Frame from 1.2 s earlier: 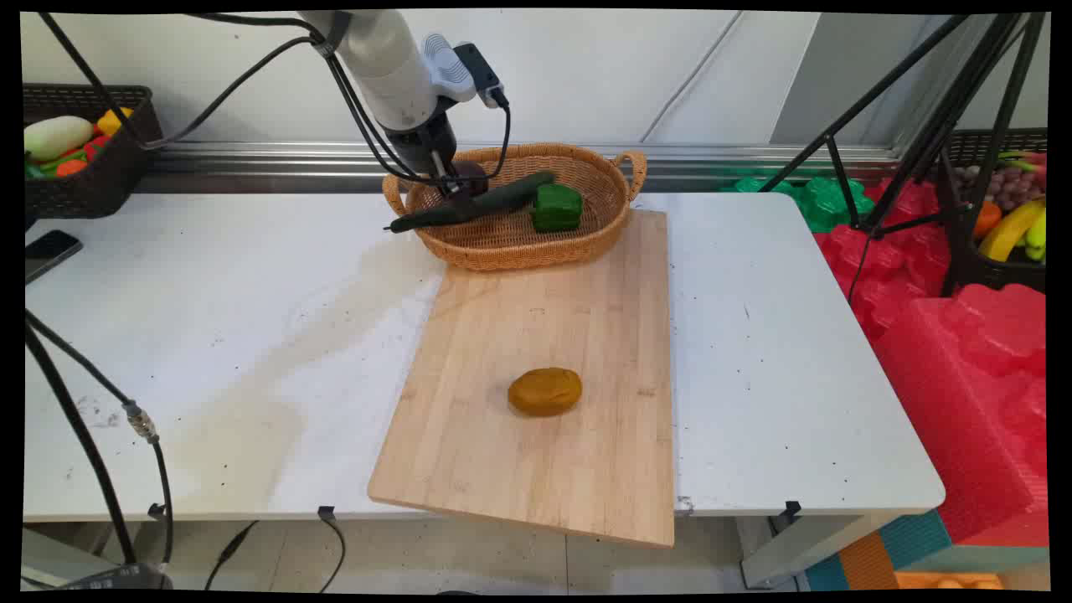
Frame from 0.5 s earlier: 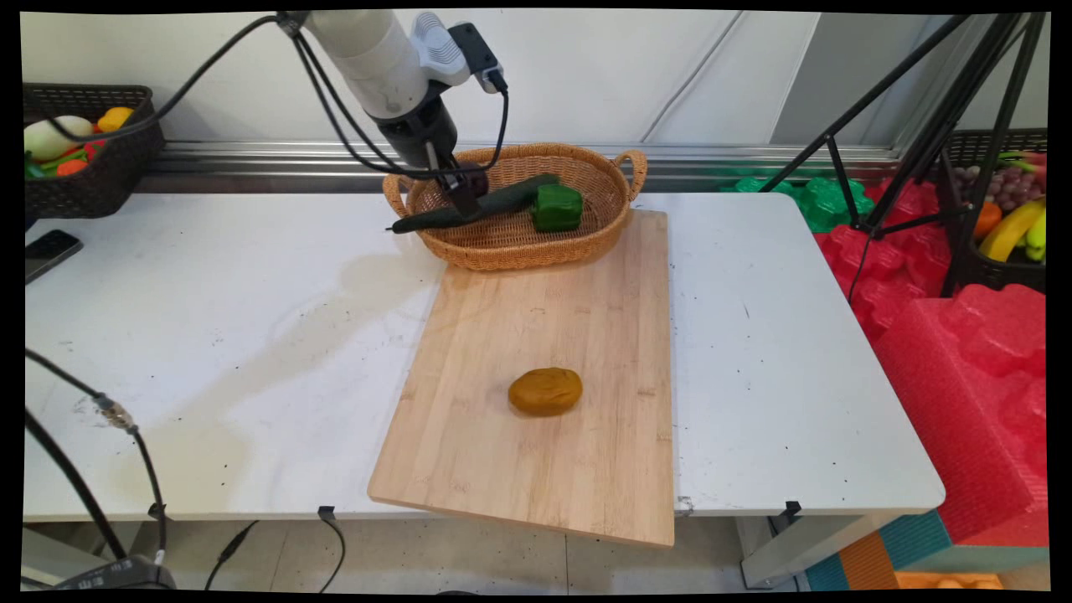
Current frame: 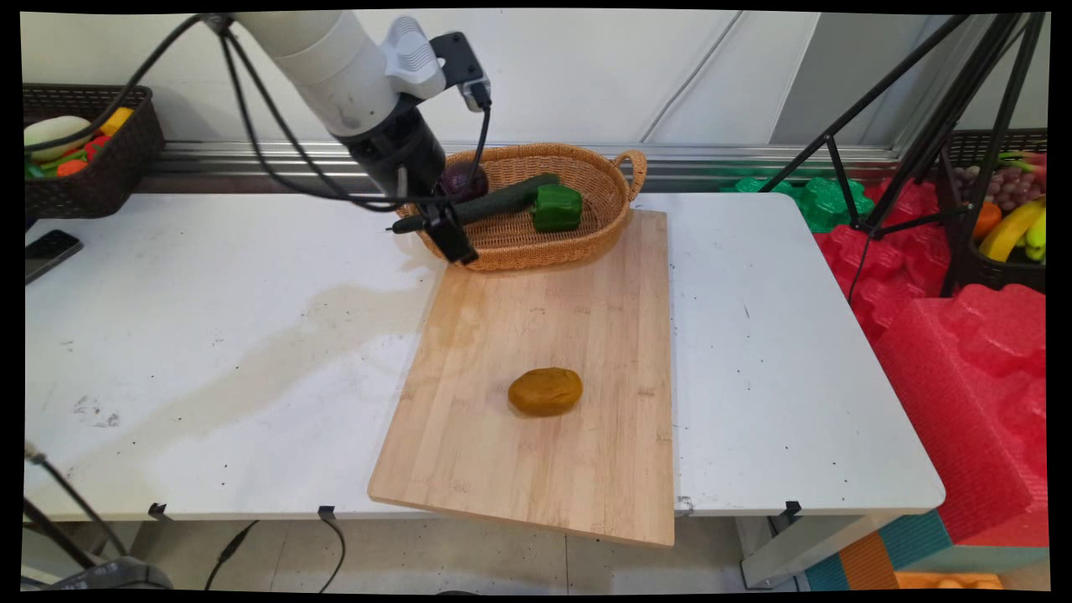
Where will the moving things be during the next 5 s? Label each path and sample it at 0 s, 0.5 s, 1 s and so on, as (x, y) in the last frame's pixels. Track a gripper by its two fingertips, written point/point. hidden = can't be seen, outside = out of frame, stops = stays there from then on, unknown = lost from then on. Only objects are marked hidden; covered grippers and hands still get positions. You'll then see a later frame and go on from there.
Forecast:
brown potato: (544, 392) (544, 392) (544, 392) (545, 392) (546, 394) (548, 395) (542, 330) (535, 260) (528, 198) (516, 193) (511, 203)
black robot gripper: (467, 260)/(461, 224) (479, 317)/(474, 273) (502, 361)/(496, 311) (519, 392)/(516, 342) (532, 407)/(532, 361) (545, 423)/(548, 381) (544, 356)/(542, 318) (541, 283)/(534, 249) (537, 218)/(526, 188) (523, 208)/(515, 181) (513, 218)/(506, 191)

